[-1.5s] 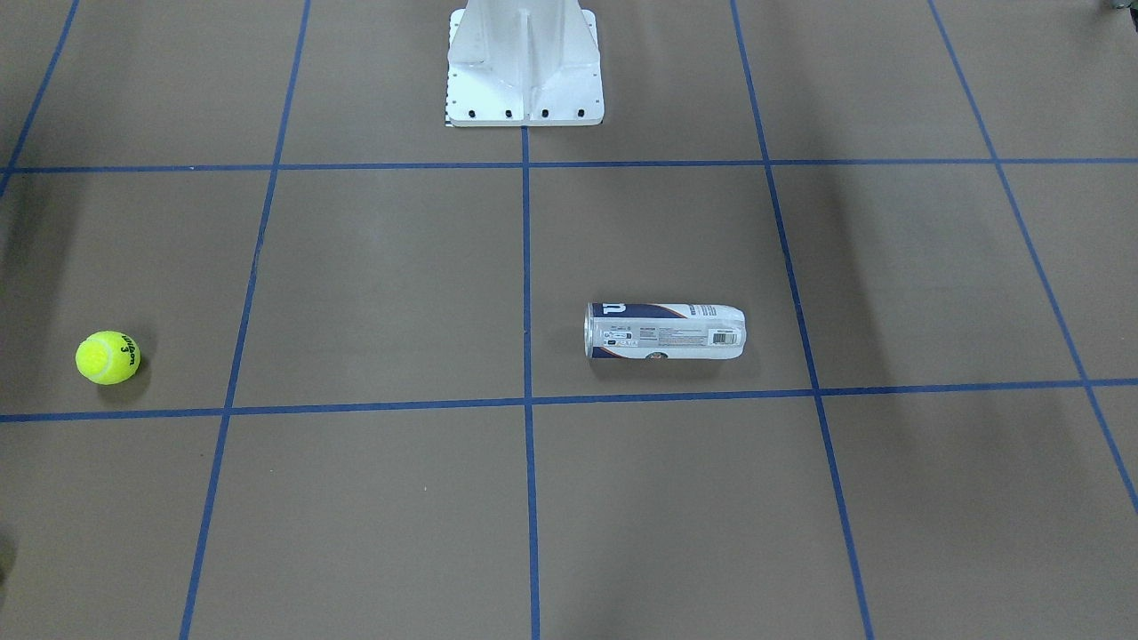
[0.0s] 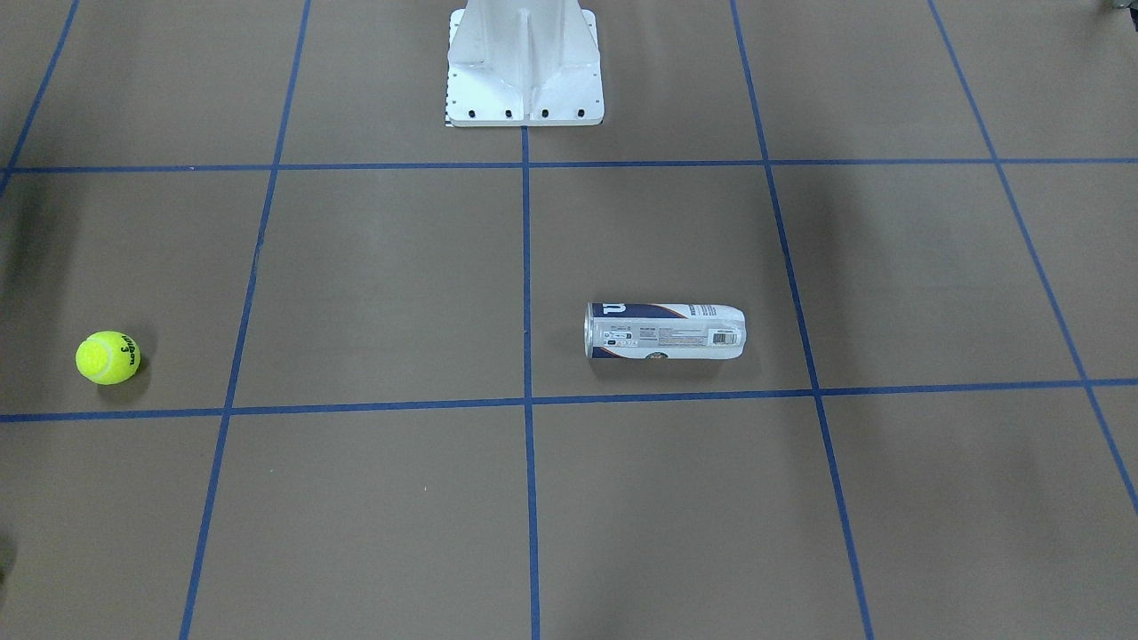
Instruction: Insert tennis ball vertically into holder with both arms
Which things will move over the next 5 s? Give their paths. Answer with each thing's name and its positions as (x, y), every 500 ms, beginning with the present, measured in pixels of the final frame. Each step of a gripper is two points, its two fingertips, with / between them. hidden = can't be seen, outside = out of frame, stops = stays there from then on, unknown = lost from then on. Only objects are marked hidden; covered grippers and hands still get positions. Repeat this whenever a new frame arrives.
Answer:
robot's left gripper: outside outside (1064, 376)/(983, 326) (830, 395)/(768, 337) (668, 350)/(638, 292) (617, 335)/(610, 280) (598, 342)/(594, 290) (599, 349)/(594, 297) (597, 354)/(592, 303) stops

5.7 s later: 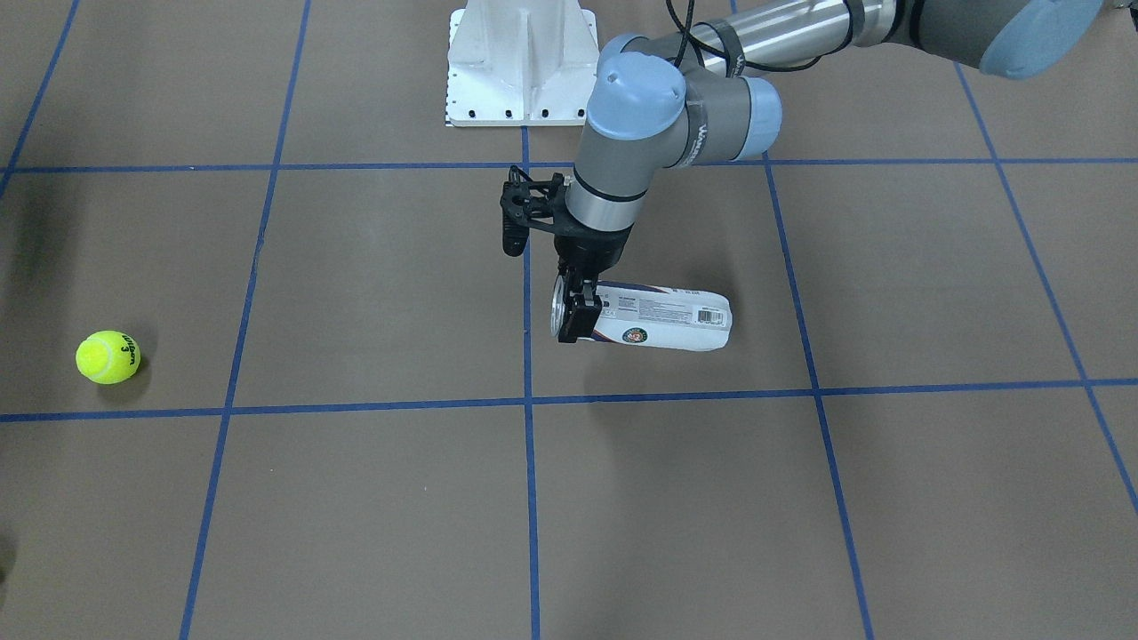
white tennis ball can: (642, 316) (566, 299) (515, 289) (515, 293) (514, 296) (515, 298) (517, 295) stops
robot's left gripper: (566, 340)/(561, 296) (501, 313)/(486, 267) (466, 296)/(439, 241) (483, 301)/(450, 244) (504, 308)/(473, 255) (504, 301)/(477, 252) (501, 295)/(474, 247) (507, 298)/(477, 245) (523, 305)/(489, 248) stops
robot's right gripper: outside outside outside outside outside outside outside outside outside (22, 308)/outside (102, 327)/(27, 337)

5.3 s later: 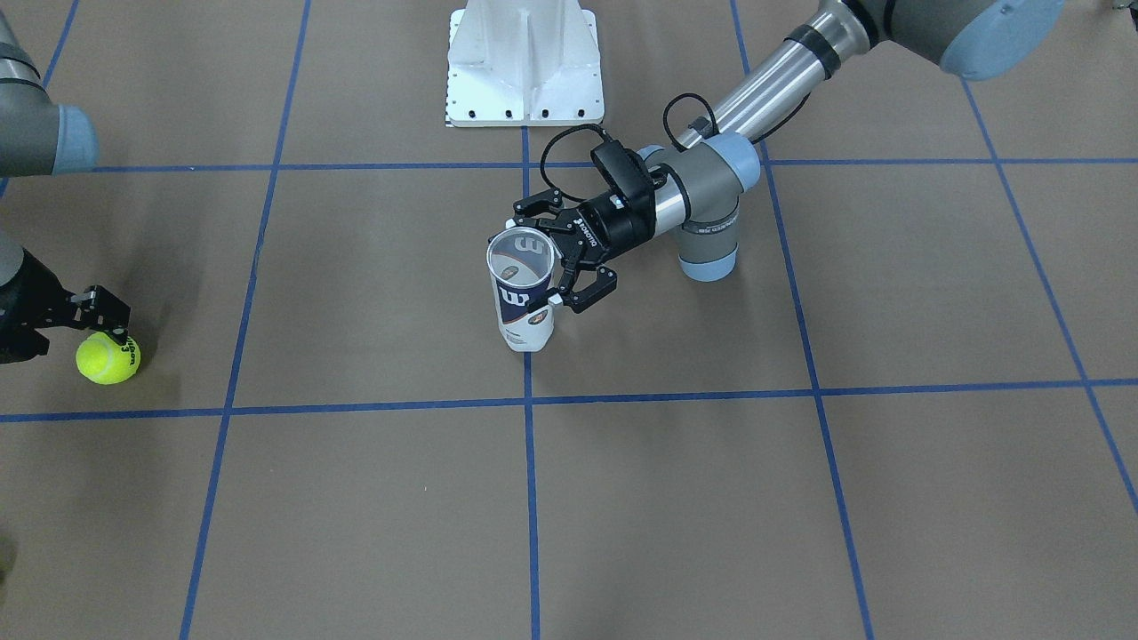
yellow tennis ball: (108, 357) (108, 357) (119, 356) (168, 355) (255, 340) (352, 305) (450, 269) (512, 247) hidden hidden hidden
robot's right gripper: (121, 343)/(47, 352) (141, 360)/(69, 370) (146, 359)/(86, 368) (193, 364)/(142, 373) (287, 335)/(233, 339) (415, 278)/(359, 276) (535, 255)/(477, 248) (547, 257)/(490, 247) (562, 248)/(482, 235) (557, 249)/(476, 238) (426, 302)/(337, 302)

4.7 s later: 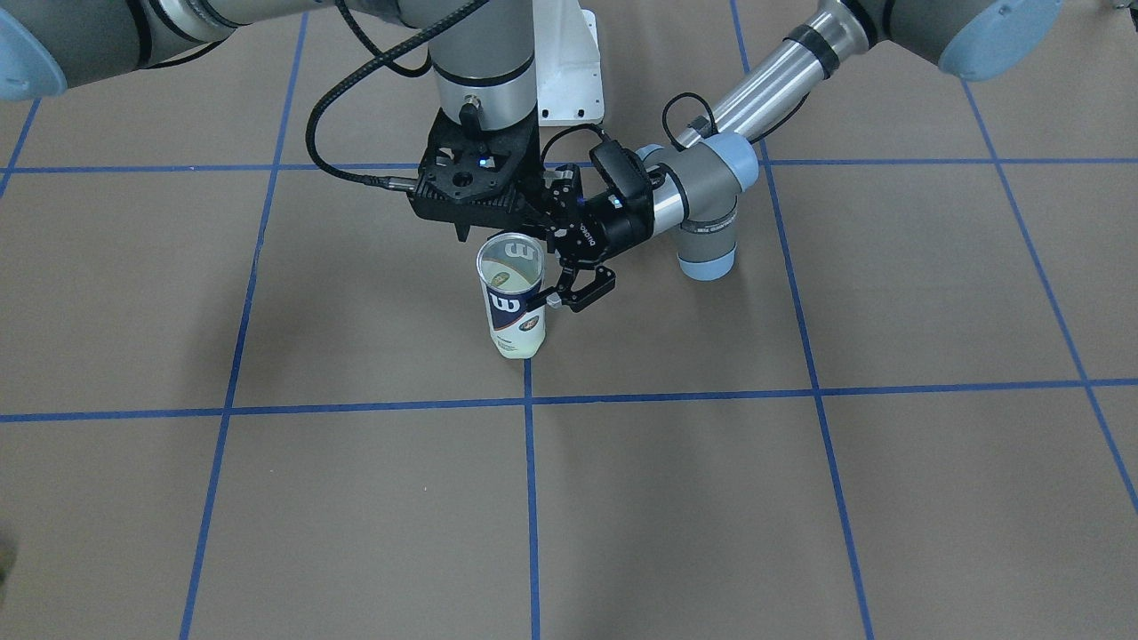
yellow tennis ball: hidden hidden hidden hidden hidden hidden hidden hidden (36, 571) (185, 463) (338, 354)
robot's right gripper: (524, 262)/(442, 254) (344, 339)/(249, 345) (123, 497)/(15, 517) (19, 575)/outside outside outside outside outside (80, 564)/(12, 568) (252, 455)/(191, 450) (417, 323)/(358, 313)

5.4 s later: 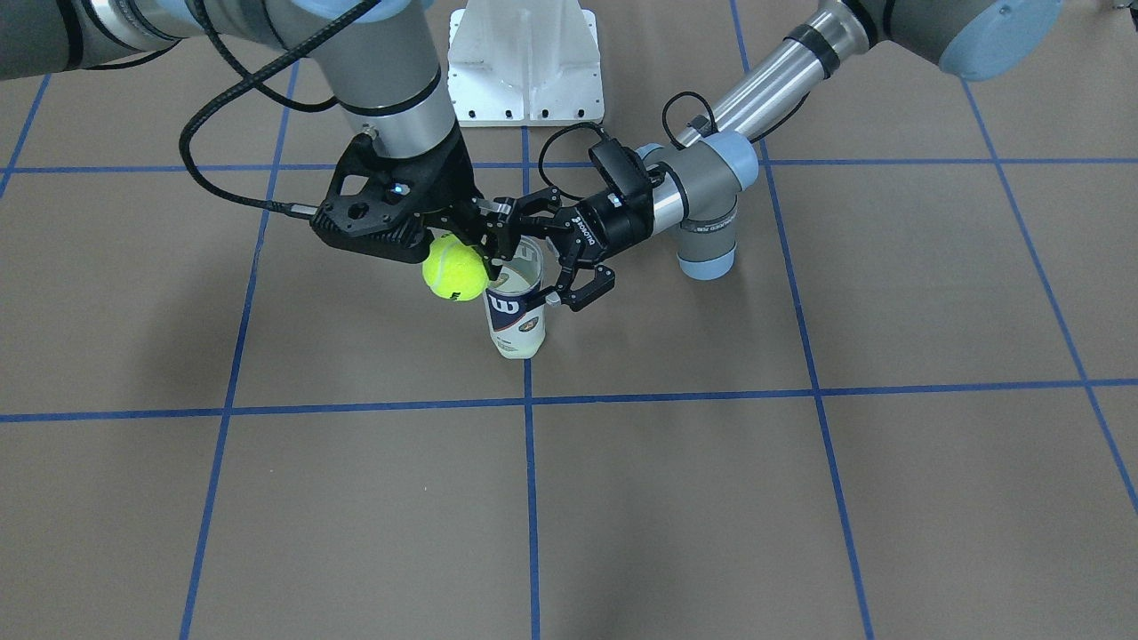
yellow tennis ball: (457, 268) (475, 256) (494, 243) (504, 268) (510, 299) stops
robot's left gripper: (522, 304)/(488, 248) (521, 307)/(488, 251) (521, 307)/(488, 251) (521, 307)/(487, 251) (521, 307)/(488, 250) (523, 304)/(487, 247) (518, 287)/(482, 227) (613, 310)/(564, 252) (746, 366)/(685, 312) (916, 400)/(844, 337) (1099, 394)/(1006, 341)
robot's right gripper: (497, 276)/(441, 264) (527, 256)/(473, 245) (534, 251)/(479, 241) (549, 245)/(473, 231) (536, 252)/(458, 241) (383, 320)/(294, 318) (168, 381)/(65, 391) outside outside outside outside

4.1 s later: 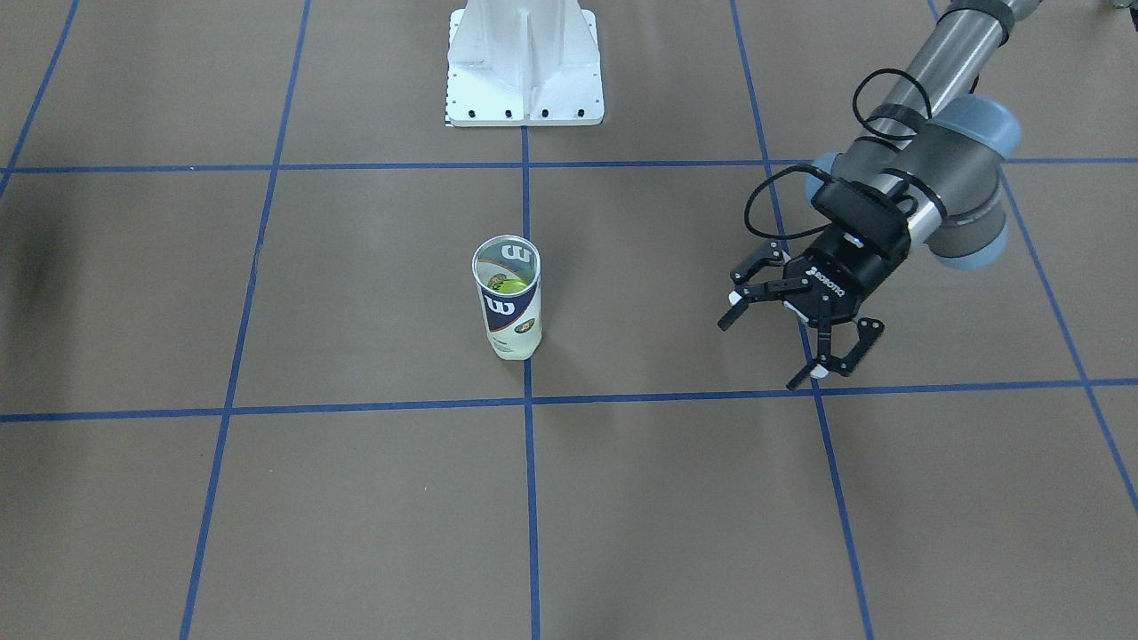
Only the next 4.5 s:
robot's left gripper: (788, 387)/(725, 331) (980, 400)/(900, 338) (1121, 375)/(1030, 332) outside/(1077, 261) outside/(1135, 220) outside outside stops

